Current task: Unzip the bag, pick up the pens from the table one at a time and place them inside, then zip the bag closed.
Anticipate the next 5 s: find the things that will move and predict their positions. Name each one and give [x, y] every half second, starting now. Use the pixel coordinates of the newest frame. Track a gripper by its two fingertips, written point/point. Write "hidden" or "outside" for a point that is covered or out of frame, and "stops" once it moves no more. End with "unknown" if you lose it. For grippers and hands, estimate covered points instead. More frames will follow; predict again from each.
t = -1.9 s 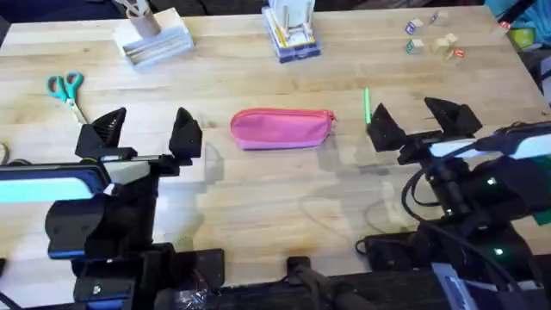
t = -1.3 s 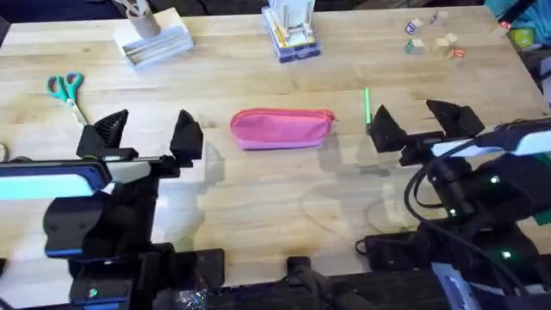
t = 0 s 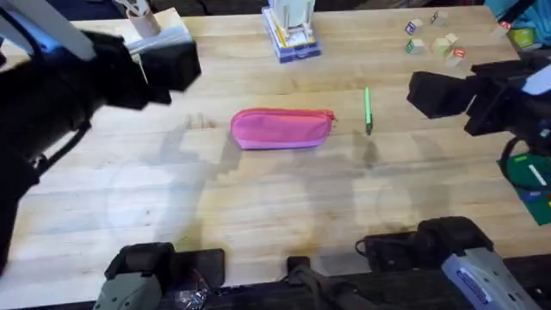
robot's left gripper: [121, 31]/[183, 38] [174, 83]/[215, 121] [193, 87]/[219, 131] [223, 97]/[233, 140] [235, 99]/[242, 138] [247, 105]/[251, 130] [250, 117]/[250, 117] stops
robot's right gripper: [418, 70]/[476, 64] [418, 70]/[475, 64] [418, 70]/[475, 64] [418, 70]/[475, 64] [418, 70]/[475, 63] [418, 70]/[475, 64] [418, 71]/[474, 65] [372, 87]/[412, 82] [350, 98]/[373, 100] [344, 105]/[364, 109] [339, 107]/[358, 113]

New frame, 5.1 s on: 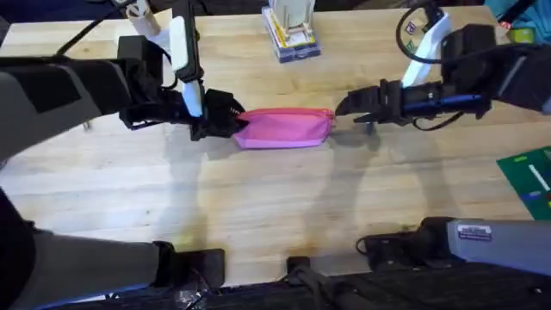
robot's right gripper: [337, 109]/[355, 116] [324, 111]/[339, 119] [315, 105]/[327, 111] [315, 99]/[322, 107] [316, 73]/[321, 83] [319, 49]/[324, 61] [331, 69]/[347, 70] [344, 104]/[357, 69] [356, 109]/[360, 63] [355, 113]/[356, 67] [350, 122]/[348, 78]

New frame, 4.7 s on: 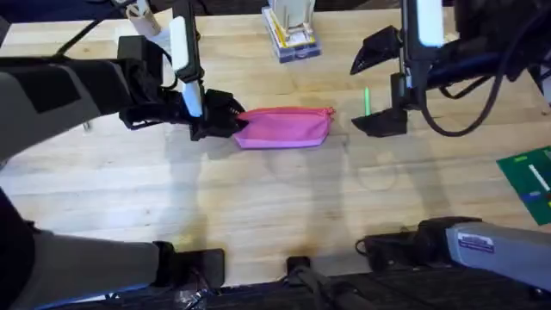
robot's right gripper: [351, 119]/[350, 74] [347, 126]/[343, 84] [341, 134]/[335, 96] [335, 128]/[328, 88] [332, 130]/[325, 94] [328, 114]/[327, 113] [331, 105]/[331, 105] [311, 112]/[311, 112] [276, 114]/[276, 114] [245, 125]/[245, 125] [262, 127]/[244, 76]

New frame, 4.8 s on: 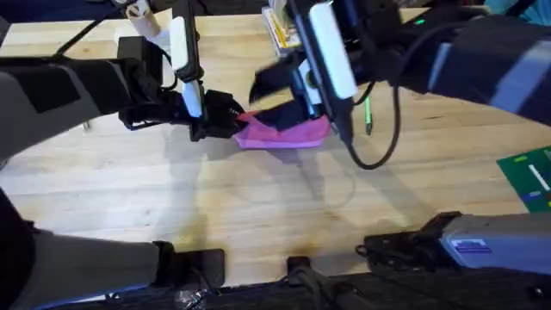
robot's left gripper: [249, 118]/[249, 118] [249, 118]/[249, 118] [246, 101]/[252, 137] [243, 98]/[250, 136] [224, 97]/[234, 147] stops
robot's right gripper: [252, 116]/[249, 109] [267, 125]/[247, 67] [280, 123]/[267, 62] [294, 128]/[290, 72] [308, 95]/[317, 37] [315, 92]/[326, 34] [320, 67]/[320, 67] [309, 89]/[309, 89] [300, 106]/[300, 106] [294, 113]/[294, 112] [288, 119]/[288, 119]

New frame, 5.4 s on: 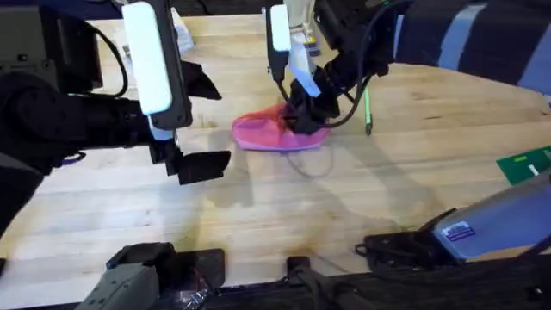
green pen: [368, 111] [368, 111] [368, 111] [368, 111] [368, 111] [368, 111] [368, 111] [368, 111] [367, 111] [366, 112] [382, 83]
robot's right gripper: [288, 125]/[287, 114] [289, 137]/[287, 102] [295, 119]/[293, 76] [345, 72]/[376, 36] [371, 80]/[408, 57] [378, 76]/[421, 67] [362, 94]/[401, 92] [351, 103]/[387, 105] [349, 106]/[382, 109] [364, 108]/[365, 108] [381, 81]/[381, 81]

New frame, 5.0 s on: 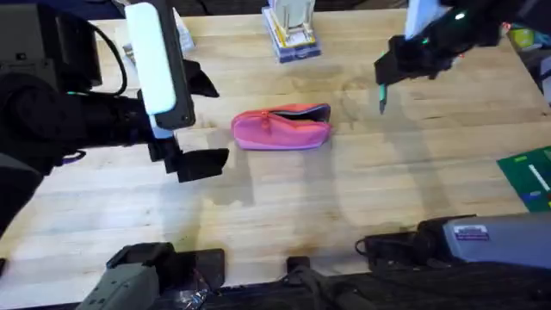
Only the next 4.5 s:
green pen: [382, 83] [385, 47] [325, 88] [331, 112] [336, 118] [328, 118] hidden hidden hidden hidden
robot's right gripper: [381, 81]/[381, 81] [385, 48]/[385, 48] [320, 85]/[320, 85] [333, 117]/[333, 117] [338, 123]/[338, 122] [320, 114]/[320, 114] [290, 120]/[290, 120] [291, 139]/[277, 102] [289, 139]/[280, 100] [285, 118]/[290, 69]

